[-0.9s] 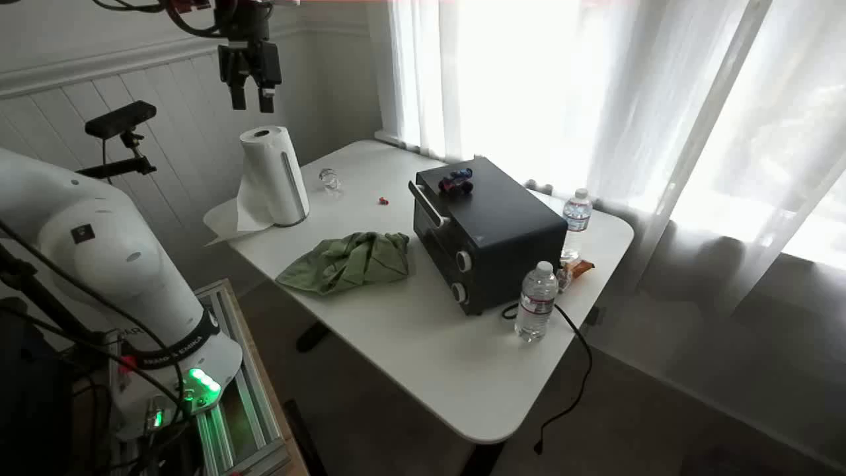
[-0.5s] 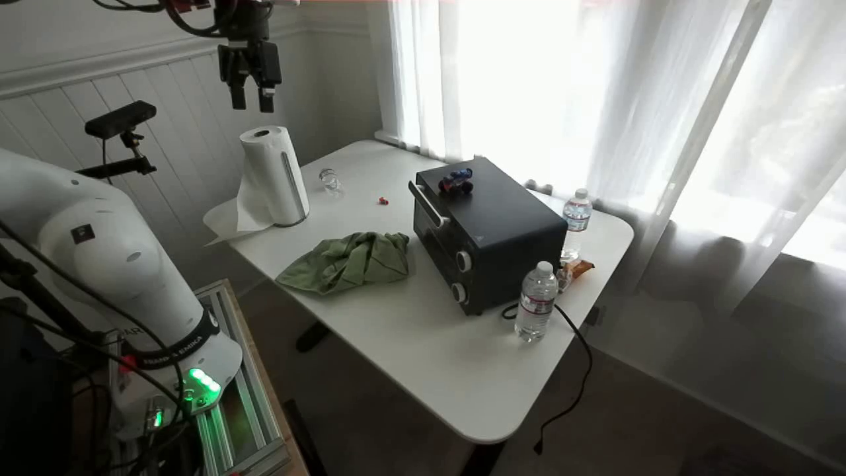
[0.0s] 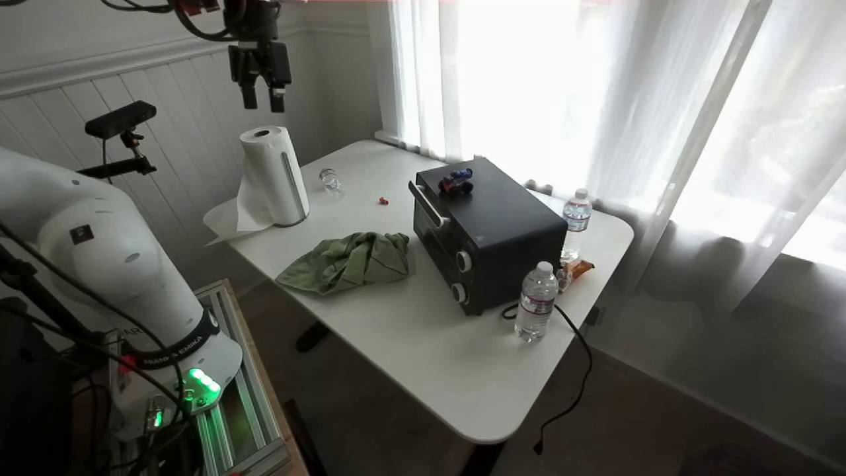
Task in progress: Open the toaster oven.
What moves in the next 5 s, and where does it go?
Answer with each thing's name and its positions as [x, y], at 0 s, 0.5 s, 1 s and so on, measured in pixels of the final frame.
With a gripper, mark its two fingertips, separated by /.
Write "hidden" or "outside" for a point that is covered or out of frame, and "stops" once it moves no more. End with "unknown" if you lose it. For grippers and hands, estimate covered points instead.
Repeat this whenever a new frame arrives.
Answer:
gripper: [278, 111]/[254, 109] [337, 126]/[316, 117] [366, 159]/[350, 146] [373, 173]/[357, 159] [378, 179]/[362, 164] [396, 193]/[386, 182] [408, 193]/[407, 191] [417, 195]/[417, 195] [424, 194]/[424, 194] stops

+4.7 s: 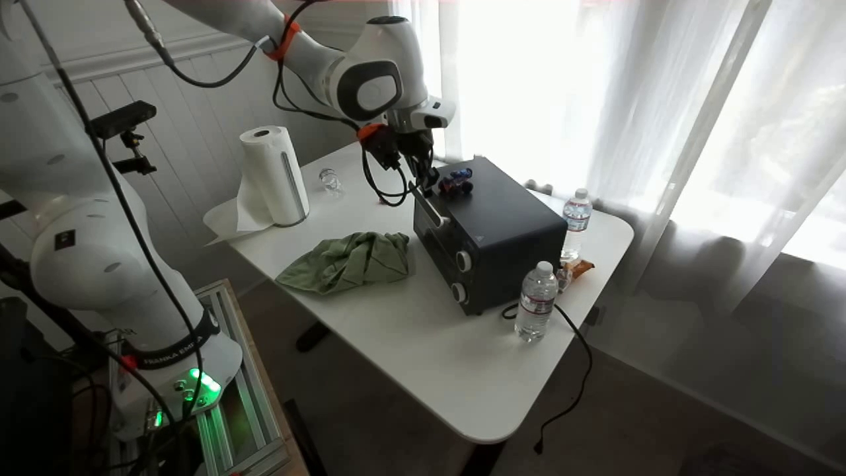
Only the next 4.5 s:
toaster oven glass door: [431, 231] [429, 233] [427, 234] [418, 241] [410, 248] [406, 254] [402, 260] stops
gripper: [428, 196]/[428, 196] [427, 198]/[427, 198] [415, 203]/[415, 203] [390, 223]/[390, 223] [370, 235]/[370, 235] [364, 236]/[364, 235] [380, 218]/[380, 216] [412, 193]/[405, 181] [425, 200]/[412, 181] [418, 217]/[407, 196]

